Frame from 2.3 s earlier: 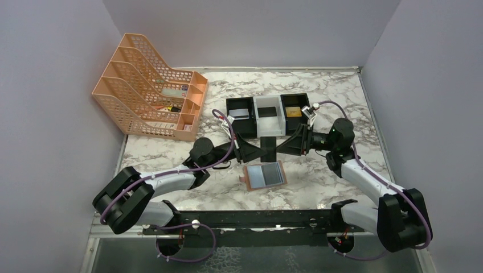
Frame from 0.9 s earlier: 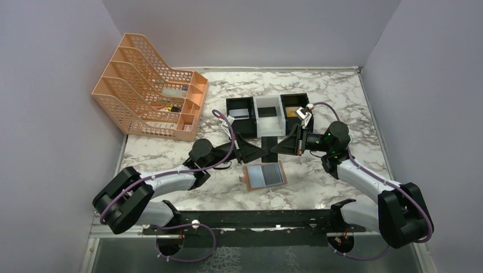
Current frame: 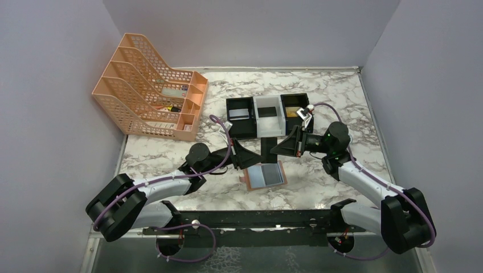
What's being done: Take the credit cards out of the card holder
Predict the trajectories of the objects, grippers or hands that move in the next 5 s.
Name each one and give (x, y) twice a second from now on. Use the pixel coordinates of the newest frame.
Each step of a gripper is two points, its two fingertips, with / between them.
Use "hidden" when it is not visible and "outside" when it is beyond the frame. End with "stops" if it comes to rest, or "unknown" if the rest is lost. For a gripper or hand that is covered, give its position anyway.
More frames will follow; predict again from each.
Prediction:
black credit card: (269, 150) (269, 150) (269, 150) (272, 139) (275, 127) (276, 118) (269, 114) hidden hidden hidden hidden
robot's left gripper: (264, 157)/(264, 157) (266, 153)/(266, 153) (266, 154)/(266, 154) (253, 155)/(262, 156) (226, 148)/(245, 146) (193, 135)/(216, 133) (178, 140)/(202, 139) (177, 138)/(201, 138) (179, 138)/(203, 139) stops
robot's right gripper: (271, 151)/(270, 151) (271, 151)/(271, 151) (271, 151)/(271, 151) (275, 127)/(276, 127) (277, 126)/(278, 125) (280, 121)/(281, 120) (272, 117)/(273, 116) (270, 113)/(270, 112) (270, 108)/(271, 107) (267, 111)/(268, 110) (264, 113)/(265, 110)

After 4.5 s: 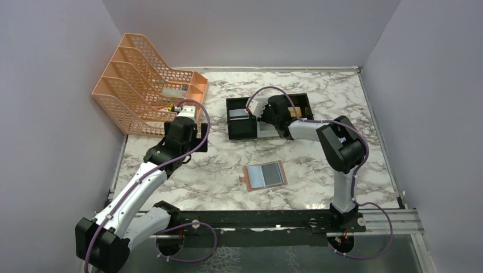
robot's left gripper: (179, 139)/(203, 140) (181, 139)/(204, 141) (182, 140)/(205, 142) (184, 140)/(207, 143) (186, 141)/(209, 144) (189, 141)/(211, 145) (201, 139)/(222, 143) (243, 159)/(258, 163) (247, 169)/(259, 172) (245, 175)/(252, 176) (246, 175)/(249, 176)
robot's right gripper: (267, 111)/(268, 110) (264, 113)/(265, 110) (266, 113)/(267, 109) (265, 115)/(268, 107) (265, 116)/(268, 107) (263, 117)/(269, 105) (265, 115)/(284, 106) (270, 157)/(283, 157) (274, 166)/(283, 167) (273, 172)/(280, 173) (274, 173)/(281, 173)

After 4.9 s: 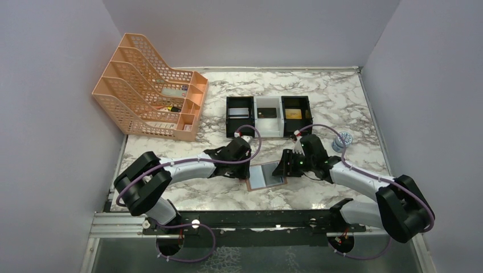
black credit card: (272, 174) (272, 174) (271, 174) (270, 174) (270, 175) (269, 175) (267, 175) (266, 176) (263, 177) (261, 177) (259, 177)
robot's right gripper: (273, 173)/(280, 174) (272, 173)/(280, 173) (272, 173)/(277, 174) (269, 173)/(274, 173) (264, 173)/(268, 174) (261, 174)/(264, 175) (262, 170)/(267, 171) (262, 172)/(266, 173) (260, 175)/(264, 176) (261, 174)/(265, 175) (264, 173)/(267, 174)

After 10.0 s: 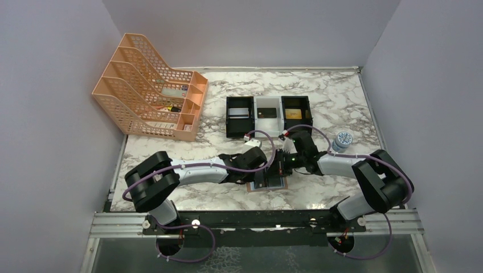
black credit card: (260, 178) (262, 178) (264, 178) (267, 177) (270, 177) (271, 176) (272, 176) (272, 176) (275, 166) (278, 157) (282, 138)
robot's left gripper: (250, 175)/(252, 176) (250, 175)/(252, 176) (250, 175)/(252, 176) (251, 175)/(252, 176) (251, 175)/(252, 175) (251, 175)/(252, 175) (251, 175)/(252, 176) (251, 175)/(252, 175) (241, 171)/(256, 175) (226, 155)/(248, 158) (189, 136)/(212, 135)
robot's right gripper: (264, 176)/(265, 176) (264, 176)/(265, 177) (267, 175)/(268, 176) (264, 175)/(265, 175) (269, 172)/(269, 172) (266, 175)/(268, 176) (267, 176)/(267, 176) (270, 172)/(271, 172) (275, 166)/(275, 166) (278, 164)/(279, 164) (283, 134)/(284, 134)

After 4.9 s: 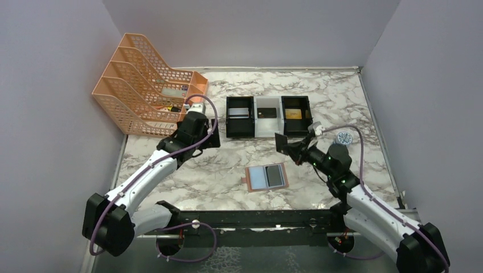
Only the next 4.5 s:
black credit card: (281, 143) (283, 115) (276, 104) (269, 106) (267, 109) (266, 111) (266, 112) (266, 113) (266, 113) hidden
robot's left gripper: (196, 139)/(218, 138) (180, 137)/(203, 137) (178, 138)/(202, 139) stops
robot's right gripper: (282, 145)/(283, 144) (291, 111)/(293, 110) (275, 102)/(275, 101) (274, 106)/(275, 105) (272, 111)/(273, 110) (270, 108)/(271, 107) (267, 105)/(268, 104) (267, 108)/(268, 105) (267, 112)/(269, 107) (268, 116)/(269, 110)

